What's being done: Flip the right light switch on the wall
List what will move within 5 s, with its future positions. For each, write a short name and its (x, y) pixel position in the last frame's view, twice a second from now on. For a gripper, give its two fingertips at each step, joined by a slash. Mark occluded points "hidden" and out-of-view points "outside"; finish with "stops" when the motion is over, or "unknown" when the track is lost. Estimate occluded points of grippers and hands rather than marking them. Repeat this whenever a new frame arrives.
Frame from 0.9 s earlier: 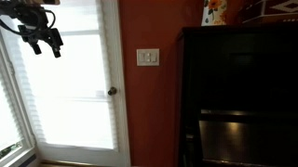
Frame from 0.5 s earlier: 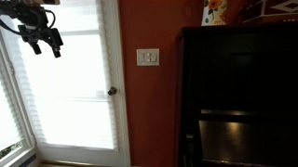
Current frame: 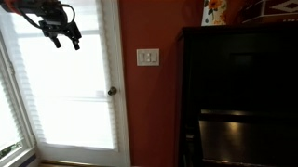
gripper: (78, 50)/(60, 48) (111, 44)/(95, 44) (137, 43)/(125, 43) (148, 51)/(144, 50) (151, 56)/(151, 56) (152, 59)/(152, 59) (153, 60)/(153, 60) (154, 61)/(154, 61) (150, 67)/(150, 67) (133, 53)/(127, 54) (121, 32)/(107, 33)

